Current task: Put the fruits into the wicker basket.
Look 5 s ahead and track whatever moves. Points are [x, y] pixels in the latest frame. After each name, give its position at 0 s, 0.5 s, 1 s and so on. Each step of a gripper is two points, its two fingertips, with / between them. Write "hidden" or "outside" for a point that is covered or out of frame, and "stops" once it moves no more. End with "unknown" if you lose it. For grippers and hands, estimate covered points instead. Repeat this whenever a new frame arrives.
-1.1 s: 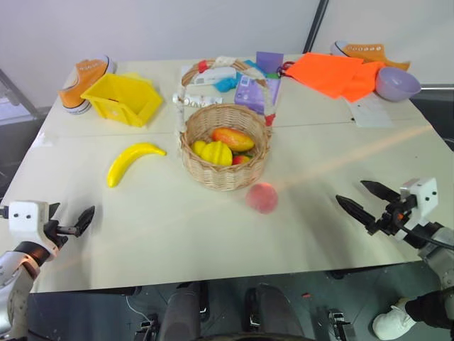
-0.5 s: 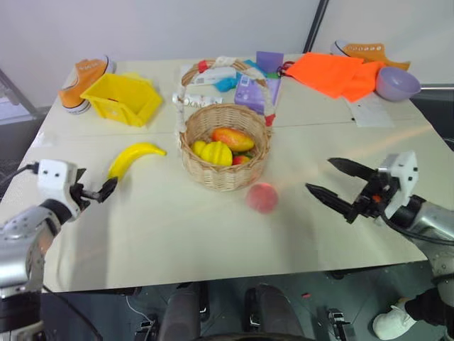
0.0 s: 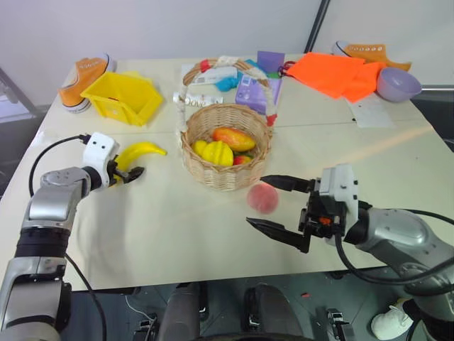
yellow banana: [131, 159] [142, 159] [189, 144] [236, 127] [228, 136] [225, 140] [225, 140] [227, 141] [238, 138] [300, 136] [361, 138]
pink peach: [262, 198] [262, 198] [262, 198] [262, 198] [262, 198] [252, 184] [225, 126] [207, 135] [222, 124] [289, 117] [363, 117]
wicker fruit basket: [226, 138] [226, 138] [226, 138] [226, 138] [226, 138] [226, 138] [226, 138] [228, 137] [238, 131] [305, 129] [371, 132]
left gripper: [144, 168]/[119, 155] [142, 164]/[127, 156] [187, 152]/[171, 140] [229, 150]/[216, 131] [216, 193]/[206, 162] [202, 200]/[191, 169] [195, 187]/[180, 159] [198, 183]/[182, 154] [207, 171]/[189, 142] [209, 170]/[191, 144] [206, 170]/[188, 147]
right gripper: [246, 218]/[260, 178] [252, 217]/[266, 178] [259, 206]/[275, 170] [258, 200]/[275, 170] [255, 201]/[272, 180] [243, 191]/[259, 170] [225, 131]/[247, 110] [250, 132]/[272, 105] [276, 113]/[292, 106] [347, 125]/[368, 127] [408, 156]/[437, 166]

